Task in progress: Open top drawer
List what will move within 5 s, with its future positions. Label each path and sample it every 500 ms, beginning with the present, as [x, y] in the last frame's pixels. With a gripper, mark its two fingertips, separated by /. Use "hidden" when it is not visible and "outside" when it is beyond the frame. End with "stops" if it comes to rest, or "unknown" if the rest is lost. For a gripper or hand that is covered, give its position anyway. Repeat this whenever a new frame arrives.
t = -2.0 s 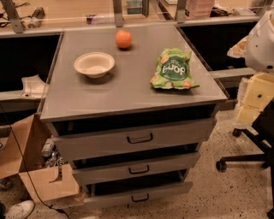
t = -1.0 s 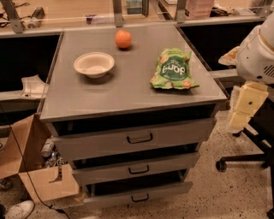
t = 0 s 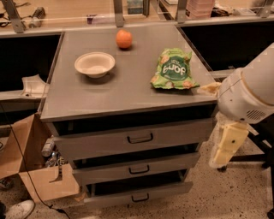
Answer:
white gripper with yellow fingers: [216, 165]/[199, 90] [208, 176]/[191, 104] [200, 187]/[183, 118] [192, 192]/[177, 127] [184, 186]/[174, 124] [178, 175]/[174, 120] [174, 172]/[173, 118] [171, 169]/[172, 119] [171, 170]/[171, 121] [168, 168]/[168, 120] [165, 165]/[166, 118]

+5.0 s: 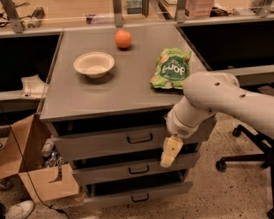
grey top drawer with black handle: [135, 133] [135, 133] [136, 133] [136, 135] [136, 138] [136, 142] [137, 144] [137, 147] [137, 148] [138, 149] [138, 151]
white gripper with yellow fingers: [165, 165]/[166, 118] [163, 163]/[165, 120] [161, 162]/[164, 122] [160, 158]/[163, 127] [161, 147]/[163, 135] [162, 152]/[162, 139] [162, 154]/[162, 141] [165, 156]/[165, 144] [168, 157]/[167, 147] [170, 159]/[168, 148] [171, 161]/[170, 151]

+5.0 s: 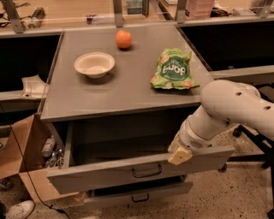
grey top drawer with black handle: [138, 151] [138, 154] [137, 157] stops
white gripper with yellow fingers: [171, 161]/[170, 151] [177, 165]/[175, 156] [183, 166]/[182, 160] [193, 173]/[192, 166] [194, 174]/[193, 166] [193, 177]/[193, 164] [193, 186]/[194, 157] [195, 199]/[199, 144] [196, 200]/[201, 145] [196, 201]/[202, 146] [195, 200]/[196, 147]

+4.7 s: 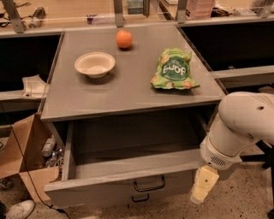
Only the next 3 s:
grey top drawer with black handle: [139, 158] [139, 158] [139, 158] [139, 158] [139, 158] [139, 161] [140, 169]
white gripper with yellow fingers: [196, 201]/[202, 146] [194, 200]/[193, 148] [195, 202]/[193, 150] [199, 206]/[198, 152] [199, 204]/[199, 154] [198, 199]/[198, 161] [199, 194]/[197, 174]

